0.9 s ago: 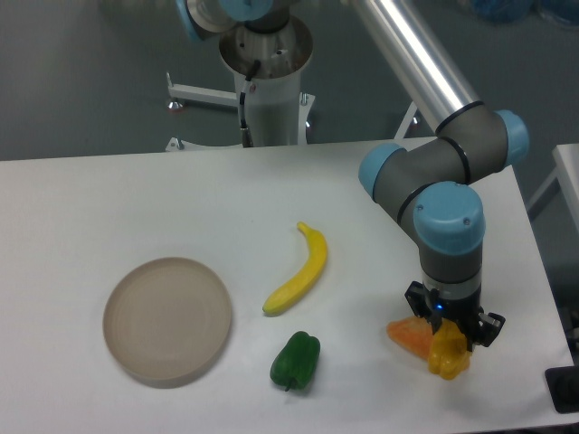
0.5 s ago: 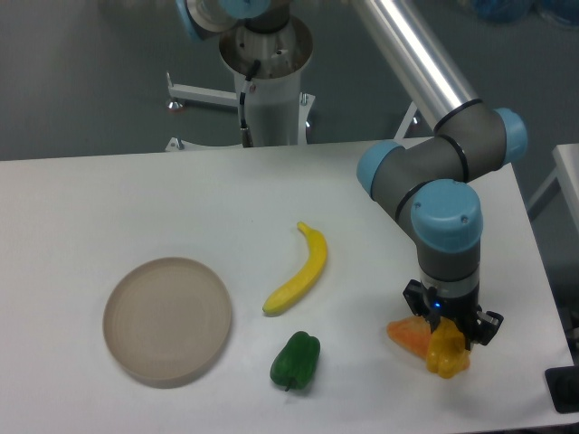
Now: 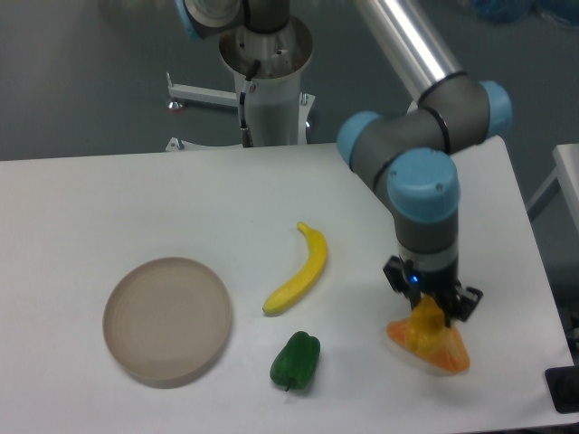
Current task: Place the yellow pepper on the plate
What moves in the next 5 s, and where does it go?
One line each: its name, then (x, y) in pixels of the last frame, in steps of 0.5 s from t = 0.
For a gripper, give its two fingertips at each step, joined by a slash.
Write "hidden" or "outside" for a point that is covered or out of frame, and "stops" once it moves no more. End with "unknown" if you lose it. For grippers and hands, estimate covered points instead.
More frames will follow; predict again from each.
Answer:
yellow pepper: (426, 325) (358, 272) (285, 279) (211, 286) (166, 291) (162, 296) stops
gripper: (450, 323)/(418, 308) (377, 262)/(348, 249) (277, 269)/(248, 261) (207, 279)/(178, 269) (178, 283)/(152, 270) (176, 288)/(151, 276) (177, 294)/(151, 281) (187, 294)/(146, 275) (301, 286)/(256, 266) (396, 276)/(349, 253) (416, 273)/(368, 250)

